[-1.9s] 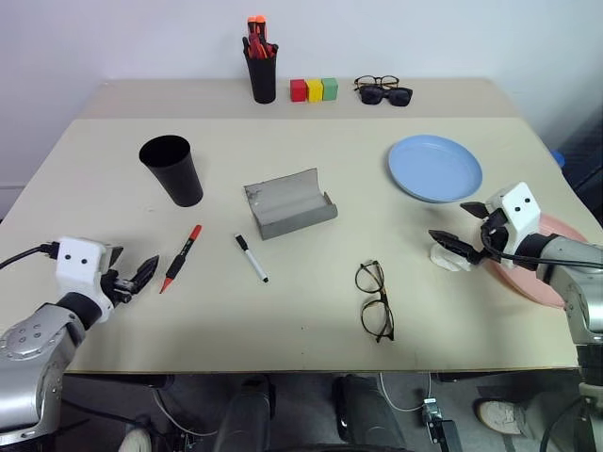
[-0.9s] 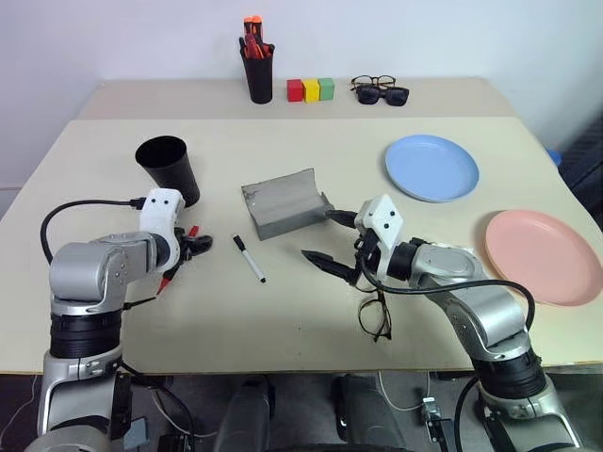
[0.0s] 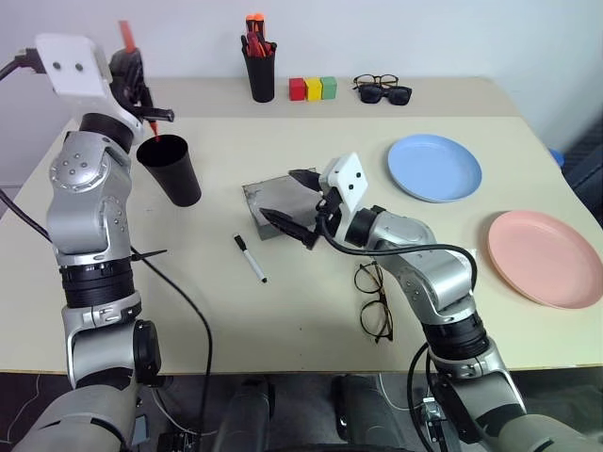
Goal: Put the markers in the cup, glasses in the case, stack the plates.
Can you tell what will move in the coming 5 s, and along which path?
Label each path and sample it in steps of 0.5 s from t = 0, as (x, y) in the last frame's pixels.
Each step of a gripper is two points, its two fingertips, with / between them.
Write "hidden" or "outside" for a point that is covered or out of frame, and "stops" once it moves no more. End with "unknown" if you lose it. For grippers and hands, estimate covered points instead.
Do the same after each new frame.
red and black marker: (140, 81) (154, 122) (164, 144) (175, 165) stops
white marker with black cap: (251, 258) (251, 258) (248, 258) (245, 259) (236, 253) (179, 158) (139, 121) hidden (167, 173) stops
gray glasses case: (288, 203) (288, 203) (286, 203) (283, 203) (283, 203) (283, 203) (283, 203) (283, 203) (283, 203) (288, 222) (293, 240)
left gripper: (129, 51)/(139, 50) (141, 100)/(154, 100) (193, 165)/(197, 184) (245, 231)/(240, 268) (250, 249)/(250, 269) (182, 144)/(190, 148) (127, 97)/(138, 97) (139, 94)/(174, 100) (269, 205)/(288, 237) (277, 227)/(287, 257) (284, 249)/(285, 277)
right gripper: (259, 209)/(288, 171) (247, 213)/(277, 174) (255, 214)/(284, 175) (263, 215)/(292, 177) (280, 220)/(308, 182) (278, 221)/(305, 183) (260, 224)/(286, 184) (261, 224)/(287, 184) (320, 230)/(343, 189) (346, 258)/(368, 220) (371, 285)/(394, 250)

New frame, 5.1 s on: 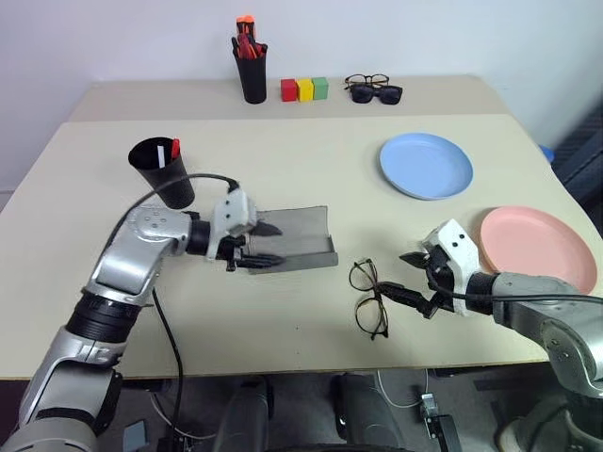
gray glasses case: (293, 240) (293, 240) (293, 240) (293, 241) (293, 245) (296, 246) (294, 257) stops
tortoiseshell glasses: (374, 300) (374, 300) (385, 284) (293, 229) (296, 254) (299, 254) (296, 256) hidden hidden hidden hidden
blue plate: (428, 166) (428, 166) (428, 166) (428, 166) (428, 166) (428, 166) (428, 166) (428, 166) (447, 161) (542, 245) (556, 257)
left gripper: (283, 234)/(285, 260) (263, 224)/(271, 253) (238, 225)/(252, 250) (194, 238)/(214, 257) (209, 225)/(227, 242) (280, 189)/(285, 195) (275, 234)/(279, 240) (276, 234)/(280, 241) (298, 218)/(301, 224) (357, 221)/(359, 230) (346, 221)/(349, 228)
right gripper: (373, 286)/(399, 256) (362, 297)/(383, 284) (386, 281)/(391, 276) (291, 228)/(294, 218) (295, 262)/(299, 229) (326, 261)/(338, 218) (358, 246)/(381, 212) (405, 191)/(421, 176) (426, 193)/(431, 185) (504, 253)/(510, 243) (453, 265)/(473, 250)

